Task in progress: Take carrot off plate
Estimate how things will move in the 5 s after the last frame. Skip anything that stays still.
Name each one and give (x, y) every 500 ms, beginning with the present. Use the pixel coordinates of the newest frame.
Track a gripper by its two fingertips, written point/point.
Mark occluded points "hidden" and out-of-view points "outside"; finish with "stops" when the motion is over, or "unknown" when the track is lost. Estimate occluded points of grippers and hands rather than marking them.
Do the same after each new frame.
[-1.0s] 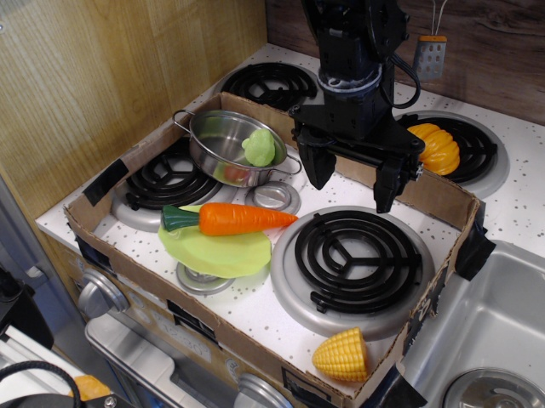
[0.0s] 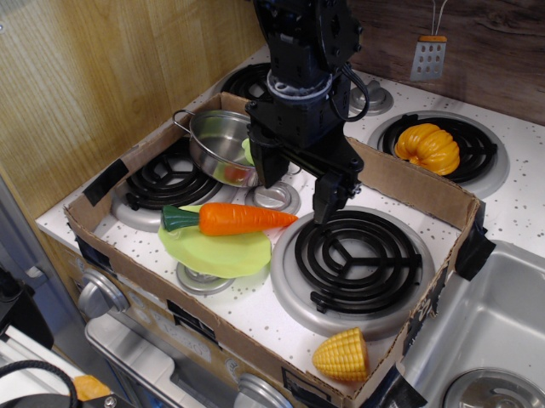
orange toy carrot with green top: (228, 218) (228, 218) (228, 218) (228, 218) (228, 218) (227, 206) (226, 184) (242, 175) (288, 184) (314, 215) (354, 236)
black robot gripper: (269, 187)/(322, 223) (228, 180)/(269, 223) (215, 188)/(249, 229) (213, 199)/(244, 238) (210, 211)/(240, 246) (211, 202)/(239, 234) (213, 180)/(239, 210) (229, 174)/(261, 197) (267, 191)/(321, 196) (288, 223)/(341, 220) (325, 248)/(377, 235)

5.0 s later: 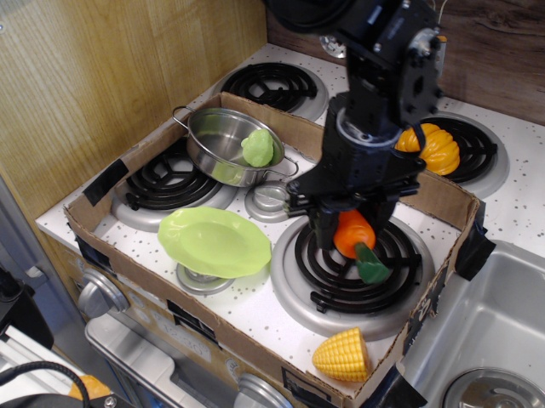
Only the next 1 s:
orange toy carrot with green top: (354, 236) (357, 250) (359, 263)
black robot gripper: (325, 248)/(377, 235) (321, 257)/(384, 245) (318, 265)/(390, 255)

